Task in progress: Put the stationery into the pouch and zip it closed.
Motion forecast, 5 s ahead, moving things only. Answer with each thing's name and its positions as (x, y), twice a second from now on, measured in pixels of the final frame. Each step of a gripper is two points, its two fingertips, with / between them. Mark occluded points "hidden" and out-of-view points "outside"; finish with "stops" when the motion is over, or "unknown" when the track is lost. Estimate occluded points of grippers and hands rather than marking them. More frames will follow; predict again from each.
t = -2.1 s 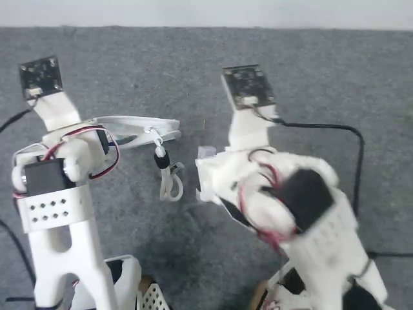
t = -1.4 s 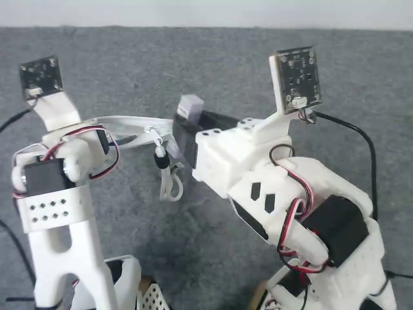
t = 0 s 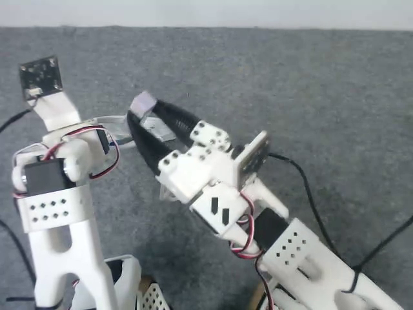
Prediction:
translucent white zipper pouch: (129, 134) (129, 134) (129, 134) (130, 135) (135, 137) (143, 139) (150, 141) (148, 141) stops
lavender eraser: (141, 112) (134, 121) (138, 130) (140, 134) hidden hidden hidden hidden hidden hidden hidden
left gripper: (129, 143)/(136, 137) (129, 143)/(136, 137) (130, 143)/(137, 137) (130, 144)/(137, 138) (132, 144)/(139, 138) (134, 144)/(142, 137) (137, 143)/(145, 136) (136, 142)/(143, 135) stops
right gripper: (129, 111)/(154, 101) (122, 121)/(142, 110) (123, 128)/(144, 107) (126, 132)/(145, 109) (136, 142)/(153, 122) (151, 157)/(166, 141) (165, 172)/(179, 160) (172, 183)/(190, 163) (163, 176)/(186, 160) (165, 170)/(185, 153) (166, 169)/(186, 151)

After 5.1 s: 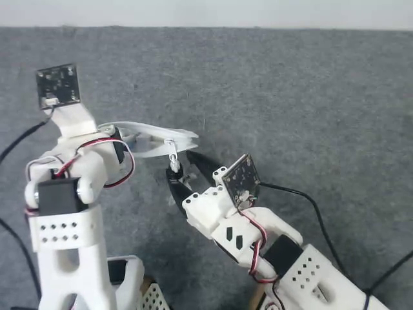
translucent white zipper pouch: (146, 139) (146, 140) (148, 142) (150, 145) (165, 142) (204, 143) (209, 158) (213, 164) (219, 161) (226, 157) (228, 156)
lavender eraser: hidden hidden hidden hidden hidden hidden hidden (200, 156) (201, 151) (206, 147) (208, 145)
left gripper: (133, 141)/(141, 134) (133, 142)/(141, 135) (132, 142)/(139, 135) (129, 141)/(136, 134) (157, 135)/(165, 132) (203, 167)/(214, 170) (205, 169)/(215, 171) (189, 176)/(205, 178) (170, 174)/(193, 185) (166, 172)/(193, 192) (178, 170)/(204, 191)
right gripper: (166, 169)/(187, 150) (165, 167)/(180, 155) (170, 176)/(182, 166) (181, 191)/(192, 182) (178, 225)/(187, 216) (177, 226)/(187, 216) (181, 213)/(192, 203) (189, 203)/(200, 193) (202, 188)/(212, 181) (214, 176)/(224, 169) (216, 173)/(226, 167)

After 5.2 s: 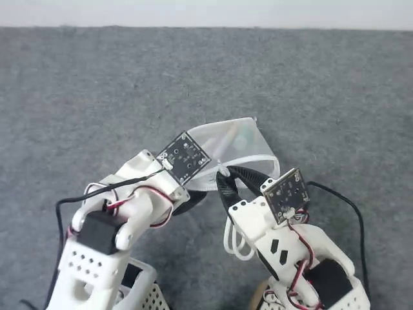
translucent white zipper pouch: (228, 155) (228, 148) (227, 140) (225, 137) (221, 137) (218, 135) (215, 132) (212, 129) stops
lavender eraser: (208, 144) (212, 142) (216, 140) hidden hidden hidden hidden hidden hidden hidden hidden
left gripper: (183, 169)/(208, 191) (192, 167)/(211, 182) (200, 164)/(213, 174) (203, 161)/(212, 168) (201, 158)/(208, 163) (199, 156)/(205, 159) (198, 153)/(202, 157) (196, 151)/(200, 154) stops
right gripper: (217, 172)/(227, 166) (229, 162)/(237, 157) (240, 151)/(246, 148) (250, 142)/(255, 140) (259, 134)/(264, 132) (249, 140)/(256, 134) (224, 156)/(237, 144) (200, 172)/(218, 154) (205, 160)/(216, 152) (204, 158)/(221, 146) (202, 158)/(223, 143)

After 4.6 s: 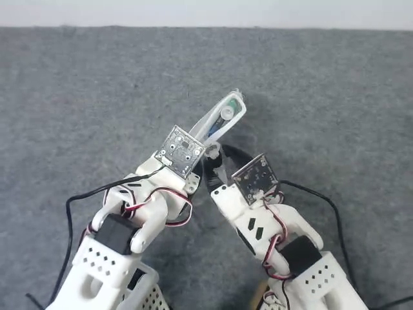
translucent white zipper pouch: (212, 129) (212, 129) (213, 129) (214, 128) (216, 128) (218, 127) (221, 128) (221, 129) (226, 132) (227, 132) (204, 122)
left gripper: (196, 151)/(200, 154) (196, 151)/(200, 154) (196, 151)/(201, 154) (197, 151)/(202, 154) (198, 150)/(202, 154) (199, 150)/(203, 154) (200, 150)/(204, 154) (200, 150)/(205, 154) (202, 151)/(207, 154) (203, 151)/(207, 154) (182, 142)/(187, 144)
right gripper: (203, 158)/(223, 145) (202, 158)/(223, 142) (211, 151)/(228, 138) (223, 143)/(234, 134) (235, 134)/(243, 128) (247, 127)/(255, 121) (268, 119)/(276, 114) (283, 114)/(291, 108) (306, 109)/(315, 105) (313, 108)/(322, 104) (309, 111)/(322, 107)

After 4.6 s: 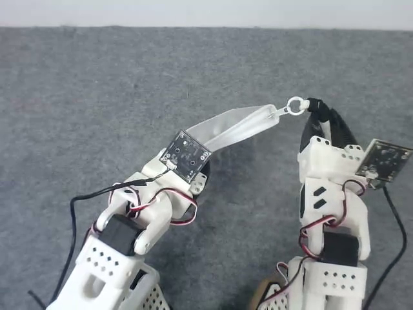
translucent white zipper pouch: (227, 132) (198, 119) (169, 106) (162, 96) (245, 103) (254, 129) (257, 139) stops
lavender eraser: hidden hidden hidden hidden (237, 110) (243, 128) (245, 136) stops
left gripper: (203, 151)/(207, 154) (177, 140)/(182, 141) (151, 129)/(156, 129) (133, 120)/(146, 120) (146, 125)/(193, 129) (139, 121)/(188, 124) (126, 125)/(163, 127) (110, 136)/(126, 137) (103, 159)/(111, 159) (102, 174)/(109, 174) (117, 161)/(123, 161)
right gripper: (313, 108)/(322, 104) (308, 111)/(322, 108) (303, 114)/(321, 112) (299, 116)/(321, 115) (299, 116)/(321, 115) (309, 119)/(320, 118) (315, 132)/(322, 131) (319, 151)/(325, 150) (321, 180)/(327, 180) (319, 196)/(326, 196) (310, 181)/(316, 180)

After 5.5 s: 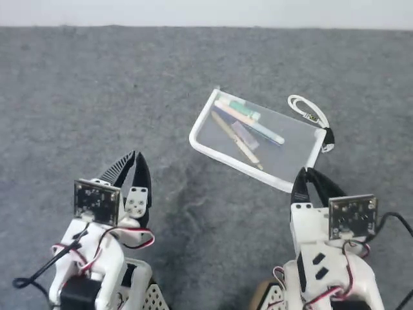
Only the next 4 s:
left gripper: (134, 150)/(140, 152) (144, 147)/(149, 147) (146, 152)/(151, 153) (139, 159)/(144, 159) (136, 177)/(142, 178) (134, 192)/(140, 193) stops
right gripper: (304, 167)/(308, 167) (296, 165)/(300, 165) (286, 174)/(291, 174) (282, 189)/(286, 189) (281, 202)/(286, 202) (281, 212)/(286, 212) stops

